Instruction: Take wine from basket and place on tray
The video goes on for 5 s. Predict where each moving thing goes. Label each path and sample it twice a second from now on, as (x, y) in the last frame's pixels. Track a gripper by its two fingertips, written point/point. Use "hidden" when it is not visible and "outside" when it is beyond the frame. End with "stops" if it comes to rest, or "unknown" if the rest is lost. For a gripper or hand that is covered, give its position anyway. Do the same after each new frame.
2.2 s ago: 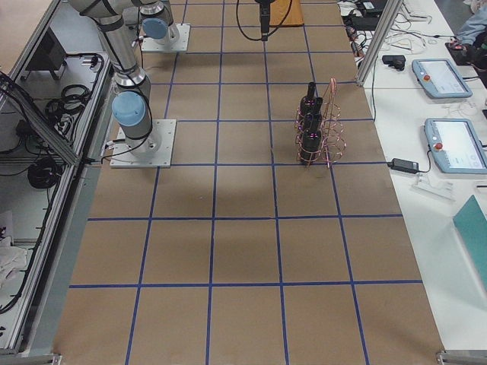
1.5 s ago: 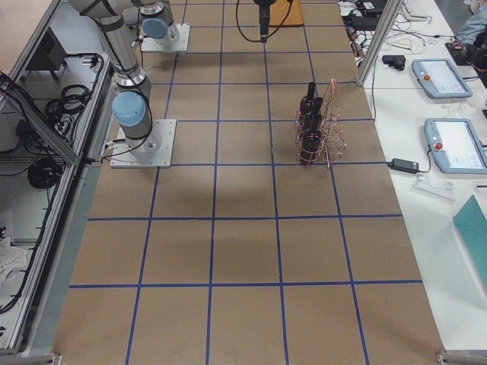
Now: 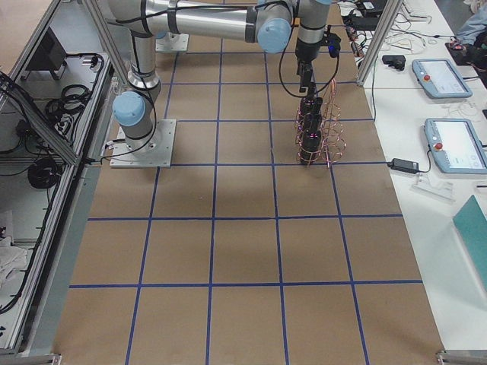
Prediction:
dark wine bottle: (312, 126) (312, 126) (312, 126) (312, 126) (312, 115) (311, 104) (272, 90) (247, 78) (242, 70) (238, 63) (236, 57)
robot's right gripper: (300, 73)/(303, 90) (313, 87)/(317, 104) (317, 94)/(320, 109) (318, 102)/(319, 109) (321, 96)/(322, 102) (312, 74)/(314, 80) (278, 57)/(279, 63) (246, 49)/(246, 54) (235, 38)/(235, 42) (236, 35)/(236, 39) (239, 36)/(239, 40)

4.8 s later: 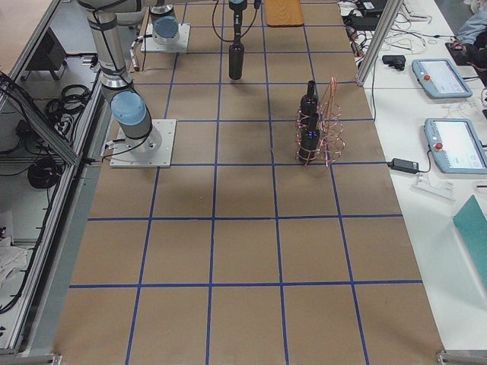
robot's left gripper: outside outside outside outside outside outside outside outside outside/(242, 6) (234, 12)/(233, 23) (235, 23)/(233, 34)
robot's right gripper: (238, 35)/(238, 39) (239, 35)/(239, 39) (238, 33)/(237, 37) (238, 32)/(237, 37) (240, 29)/(238, 38) (244, 20)/(241, 32) (251, 26)/(250, 40) (253, 27)/(253, 41) stops

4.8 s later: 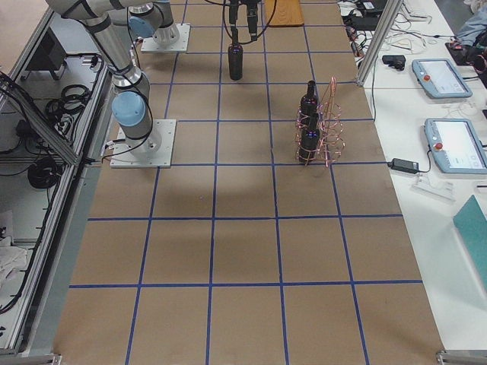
dark wine bottle: (235, 59) (235, 59) (235, 59) (235, 59) (236, 57) (246, 48) (262, 24) (277, 2) (281, 1) (284, 0) (285, 0)
robot's left gripper: (235, 20)/(233, 31) (235, 27)/(233, 37) (234, 31)/(233, 39) (236, 33)/(234, 41) (236, 36)/(235, 39) (246, 24)/(245, 28) outside outside outside outside outside

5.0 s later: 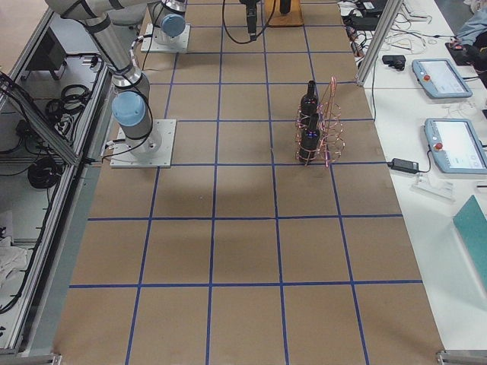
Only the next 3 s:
robot's right gripper: (254, 25)/(254, 39) (254, 25)/(254, 39) (254, 25)/(254, 39) (254, 25)/(254, 39) (256, 23)/(256, 38) (266, 21)/(265, 36) (267, 24)/(266, 39)

